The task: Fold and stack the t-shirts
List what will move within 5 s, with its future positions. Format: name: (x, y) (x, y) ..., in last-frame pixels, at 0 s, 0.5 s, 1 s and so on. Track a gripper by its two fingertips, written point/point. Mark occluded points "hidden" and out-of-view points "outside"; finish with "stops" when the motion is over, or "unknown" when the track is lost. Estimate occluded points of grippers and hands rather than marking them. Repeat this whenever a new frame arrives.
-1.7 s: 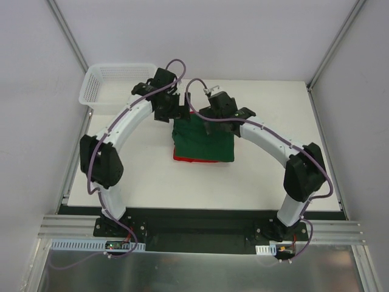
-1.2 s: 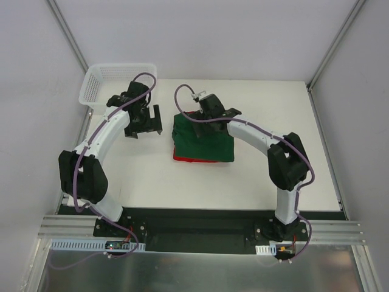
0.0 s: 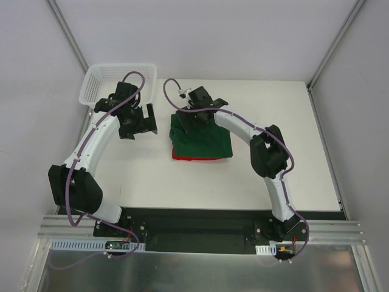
robot's left gripper: (135, 137)/(156, 132) (139, 138)/(161, 134) (141, 139)/(162, 135) (144, 141)/(165, 137) (136, 147)/(157, 143) stops
robot's right gripper: (185, 130)/(200, 122) (195, 114)/(213, 105) (205, 124)/(222, 117) (196, 118)/(214, 110) (181, 130)/(196, 120) (180, 130)/(195, 120) (178, 130)/(193, 120) (179, 133)/(193, 123) (203, 119)/(221, 111) (205, 124)/(222, 116) (187, 121)/(204, 111)

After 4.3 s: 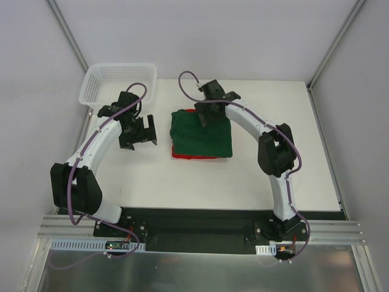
folded green t-shirt: (201, 134) (201, 134) (201, 134) (201, 133) (207, 138) (217, 147) (231, 161) (236, 166) stops
folded red t-shirt: (200, 134) (200, 134) (200, 134) (200, 134) (205, 138) (215, 147) (228, 160) (234, 165) stops
robot's right gripper: (206, 123)/(224, 115) (193, 118)/(211, 108) (192, 130)/(209, 120) (193, 136)/(209, 127) (195, 134)/(212, 127) (211, 148)/(229, 140) (226, 165)/(244, 156) (229, 162)/(247, 151) (221, 150)/(243, 149) (224, 153)/(244, 159) (223, 159)/(243, 164)

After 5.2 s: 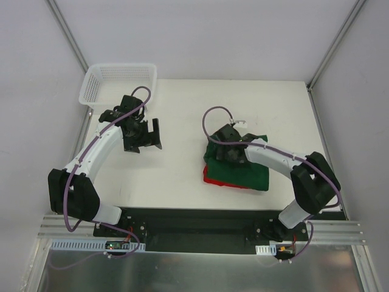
folded green t-shirt: (237, 162) (258, 158) (269, 161) (280, 165) stops
folded red t-shirt: (235, 162) (255, 157) (266, 161) (277, 165) stops
robot's right gripper: (224, 156)/(244, 159) (245, 153)/(265, 155) (266, 157)/(286, 164) (271, 149)/(294, 150) (253, 142)/(274, 140) (253, 141)/(263, 141) (258, 139)/(262, 139) (260, 136)/(261, 136) (251, 136)/(260, 135) (265, 125)/(287, 127) (267, 152)/(288, 154)

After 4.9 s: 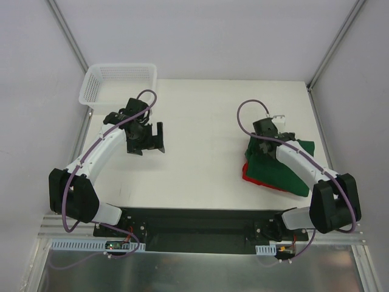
folded green t-shirt: (280, 165) (280, 165) (279, 164) (279, 164) (278, 163) (278, 163) (289, 167) (294, 168) stops
folded red t-shirt: (277, 164) (276, 164) (276, 164) (275, 163) (275, 163) (276, 163) (286, 166) (291, 168) stops
robot's right gripper: (267, 152)/(288, 154) (263, 134)/(284, 138) (256, 139)/(276, 141) (264, 136)/(286, 142) (264, 152)/(284, 160) (262, 156)/(282, 161) (283, 163)/(305, 167) (286, 151)/(309, 158) (252, 150)/(273, 153) (249, 151)/(269, 150) (259, 165)/(279, 163)

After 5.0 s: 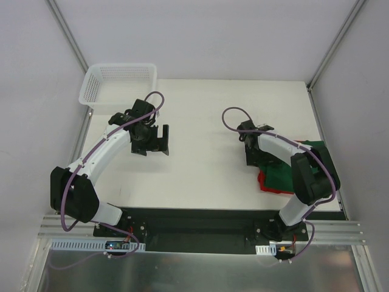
folded green t-shirt: (294, 168) (300, 171) (305, 173) (308, 175) stops
folded red t-shirt: (291, 168) (296, 171) (301, 174) (305, 176) stops
robot's right gripper: (259, 165)/(279, 163) (269, 171)/(290, 170) (274, 179)/(295, 178) (278, 179)/(299, 180) (289, 136)/(314, 144) (287, 159)/(310, 163) (297, 166)/(320, 169) (293, 164)/(316, 168) (281, 155)/(303, 161) (271, 149)/(292, 155) (268, 151)/(290, 158)

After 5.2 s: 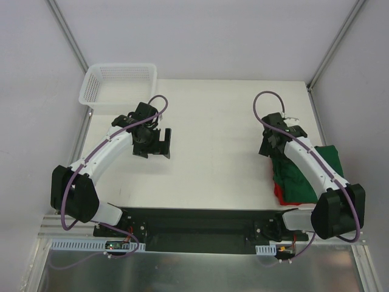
folded green t-shirt: (308, 175) (308, 175) (308, 175) (305, 174) (303, 173) (303, 173) (303, 173) (303, 173) (302, 172) stops
folded red t-shirt: (305, 176) (305, 176) (305, 176) (301, 175) (300, 174) stops
robot's right gripper: (269, 155)/(291, 162) (274, 164)/(296, 169) (271, 162)/(292, 169) (262, 154)/(283, 161) (258, 147)/(279, 153) (252, 149)/(273, 153) (259, 131)/(281, 136) (260, 144)/(281, 146) (253, 144)/(273, 148) (246, 138)/(267, 142) (271, 136)/(293, 142)

